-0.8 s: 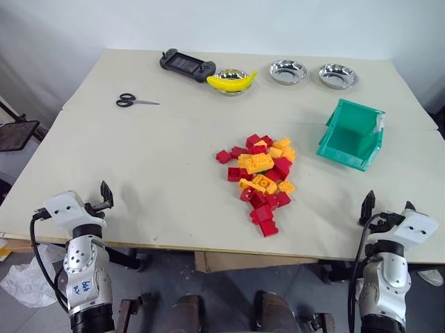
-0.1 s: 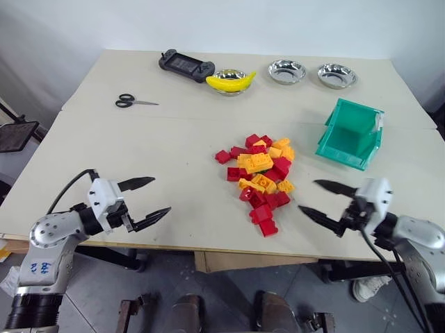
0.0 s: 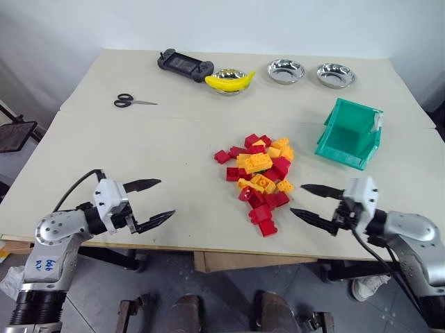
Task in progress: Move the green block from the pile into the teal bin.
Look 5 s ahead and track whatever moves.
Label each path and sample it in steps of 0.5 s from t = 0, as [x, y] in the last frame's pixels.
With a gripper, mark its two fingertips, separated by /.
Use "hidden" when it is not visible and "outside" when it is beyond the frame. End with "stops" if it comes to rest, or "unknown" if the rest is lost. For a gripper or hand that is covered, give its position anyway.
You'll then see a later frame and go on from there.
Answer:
green block: [261, 165] [258, 164] [255, 163] [257, 163] [260, 163] [258, 162] [256, 161] [256, 161] [256, 163] [261, 157] [281, 140]
large yellow block: [258, 163] [273, 155] [288, 148] [299, 144] stops
small red block: [257, 151] [257, 141] [256, 131] [258, 126] stops
small red block: [246, 194] [244, 194] [242, 194] [243, 194] [246, 194] [244, 194] [244, 194] [244, 194] [234, 197] [225, 201] [225, 201]
large red block: [280, 166] [278, 166] [275, 166] [276, 166] [279, 166] [278, 165] [278, 165] [279, 164] [287, 161] [295, 157] [294, 156]
left gripper: [176, 210]/[162, 180] [183, 209]/[168, 180] [189, 209]/[175, 180] [192, 208]/[178, 181] [193, 207]/[179, 179] [196, 205]/[183, 176] [196, 209]/[182, 180] [197, 207]/[183, 179] [198, 206]/[184, 178] [201, 204]/[186, 176] [209, 202]/[193, 173]
right gripper: [289, 209]/[300, 186] [272, 190]/[280, 174] [254, 170]/[260, 163] [263, 167]/[267, 163] [277, 181]/[286, 171] [249, 178]/[268, 163] [242, 168]/[263, 155] [249, 163]/[267, 152] [250, 165]/[264, 153] [253, 163]/[266, 152] [273, 147]/[289, 142]

